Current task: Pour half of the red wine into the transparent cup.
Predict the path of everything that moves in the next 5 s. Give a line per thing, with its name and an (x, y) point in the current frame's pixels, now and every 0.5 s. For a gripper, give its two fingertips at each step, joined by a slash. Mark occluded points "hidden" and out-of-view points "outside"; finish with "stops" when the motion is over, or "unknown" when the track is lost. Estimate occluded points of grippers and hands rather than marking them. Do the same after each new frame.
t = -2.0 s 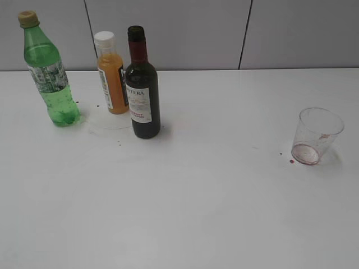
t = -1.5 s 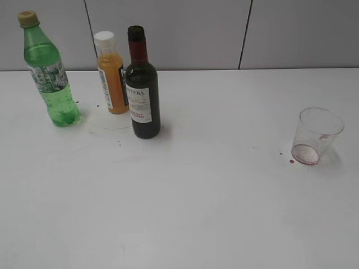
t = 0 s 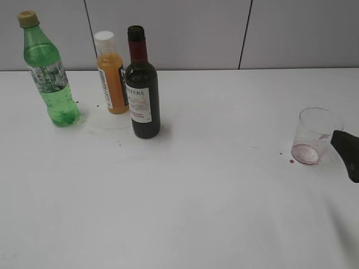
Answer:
robot's right gripper: (338, 134)/outside (322, 147)/outside (317, 165)/(357, 161) (308, 157)/(347, 152) (302, 155)/(339, 153) (297, 153)/(333, 151) (292, 154)/(327, 153) (289, 148)/(322, 148) (287, 145)/(319, 144) (289, 145)/(316, 144) (290, 144)/(315, 143)

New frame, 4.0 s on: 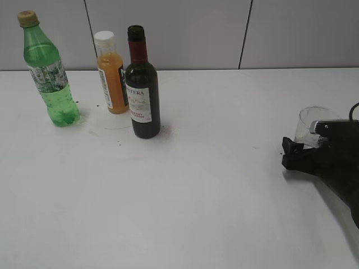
transparent plastic cup: (315, 134) (314, 134) (314, 133) (265, 123) (204, 115) (168, 133) (161, 142) (159, 147) (158, 144) (159, 142) (160, 141)
robot's right gripper: (287, 145)/(318, 144) (289, 145)/(316, 144) (290, 144)/(315, 143) (238, 133)/(256, 120) (179, 141)/(185, 118) (147, 155)/(150, 133) (143, 162)/(145, 140) (142, 168)/(144, 146) (142, 171)/(145, 143) (162, 167)/(165, 139) (192, 149)/(198, 122)

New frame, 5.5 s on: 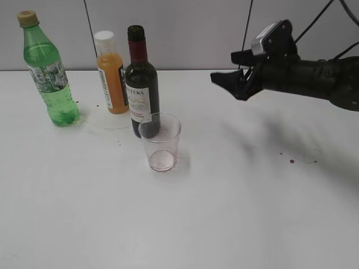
robot's right gripper: (217, 68)/(236, 52) (292, 28)/(323, 28) outside outside outside stops

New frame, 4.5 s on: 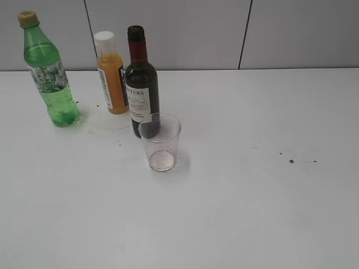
robot's left gripper: outside outside outside outside outside outside/(26, 43) (65, 63)/(94, 73) (98, 73)/(123, 86) (112, 68)/(135, 83) (123, 70)/(144, 85) (140, 75)/(160, 90)

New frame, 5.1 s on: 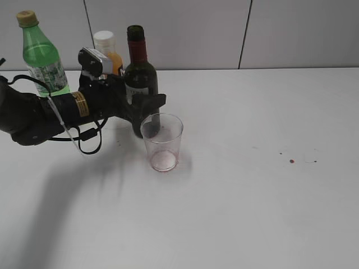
red wine bottle: (142, 86) (140, 85) (126, 83) (111, 80) (97, 78) (93, 87) (87, 91) (81, 93) (75, 96) stops
robot's left gripper: (143, 75)/(162, 89) (146, 78)/(161, 89) (139, 75)/(155, 85) (124, 73)/(141, 82) (97, 68)/(119, 80) (86, 74)/(110, 89) (76, 83)/(99, 102) (65, 80)/(86, 103) (55, 73)/(74, 99) (57, 76)/(71, 104) (56, 72)/(68, 100)

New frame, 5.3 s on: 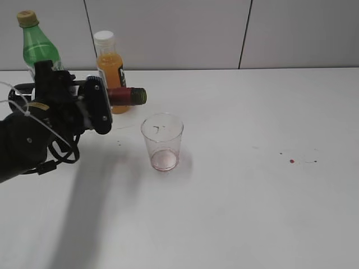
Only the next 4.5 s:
red wine bottle: (73, 98) (82, 101) (84, 102) (85, 98) (86, 95) (86, 92) (87, 93) (91, 94) (98, 91) (109, 59)
robot's left gripper: (59, 72)/(67, 100) (70, 74)/(75, 102) (73, 74)/(75, 102) (76, 66)/(78, 93) (76, 66)/(78, 93) (75, 63)/(77, 91) (75, 63)/(77, 90) (78, 67)/(84, 95) (86, 73)/(101, 98) (100, 47)/(126, 57)

